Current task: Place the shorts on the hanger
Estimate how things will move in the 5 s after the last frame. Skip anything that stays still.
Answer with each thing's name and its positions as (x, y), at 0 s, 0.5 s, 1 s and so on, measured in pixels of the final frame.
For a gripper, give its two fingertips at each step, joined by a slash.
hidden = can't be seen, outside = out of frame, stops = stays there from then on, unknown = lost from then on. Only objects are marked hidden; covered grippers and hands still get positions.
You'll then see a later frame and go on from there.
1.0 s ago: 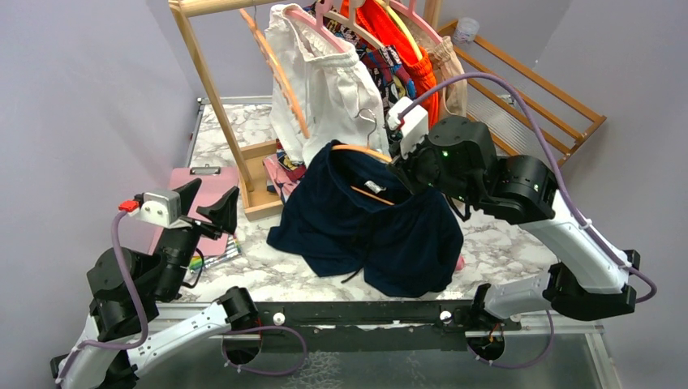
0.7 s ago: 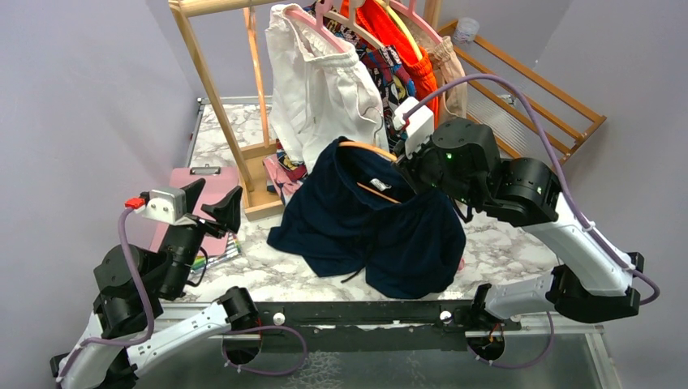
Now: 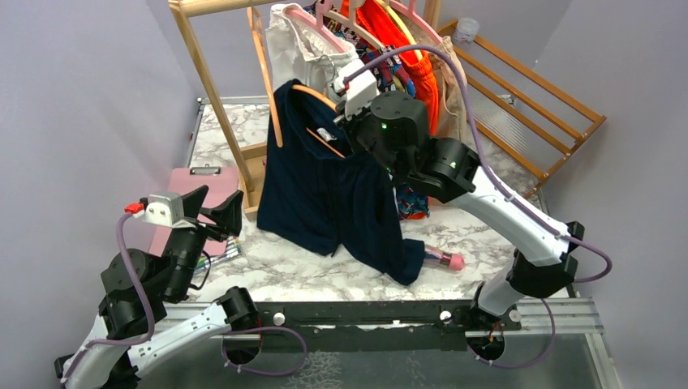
navy blue shorts: (335, 183) (320, 156) (305, 134) (300, 118) (297, 116) (293, 116) (291, 116) (295, 119) (304, 125) stops
orange plastic hanger: (329, 120) (308, 86) (294, 61) (297, 42) (292, 42) (285, 44) (279, 47) stops
robot's left gripper: (209, 185)/(240, 191) (213, 185)/(244, 190) (217, 186)/(247, 190) (217, 187)/(247, 191) (224, 189)/(253, 194) (229, 191)/(258, 196) (230, 194)/(259, 198) (234, 196)/(262, 200) (230, 195)/(259, 199) (238, 193)/(269, 198) (247, 197)/(277, 202)
robot's right gripper: (341, 115)/(344, 114) (319, 84)/(322, 83) (306, 64)/(309, 63) (304, 46)/(306, 45) (294, 41)/(297, 40) (287, 46)/(289, 45) (285, 47)/(287, 46) (272, 49)/(290, 40) (283, 48)/(311, 32) (321, 134)/(342, 114) (327, 211)/(344, 195)

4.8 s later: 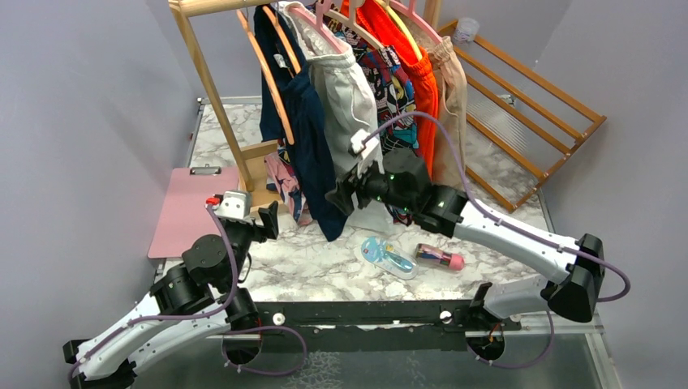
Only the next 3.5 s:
robot's left gripper: (245, 196)/(275, 201) (253, 202)/(282, 207) (252, 202)/(280, 207) (250, 202)/(278, 207) (247, 202)/(275, 205) (253, 202)/(283, 207) (270, 206)/(305, 207) (265, 211)/(300, 210)
robot's right gripper: (326, 195)/(342, 177) (322, 217)/(341, 205) (318, 212)/(334, 209) (323, 204)/(323, 204) (326, 231)/(338, 225) (346, 209)/(365, 199) (383, 186)/(413, 182) (411, 187)/(446, 187)

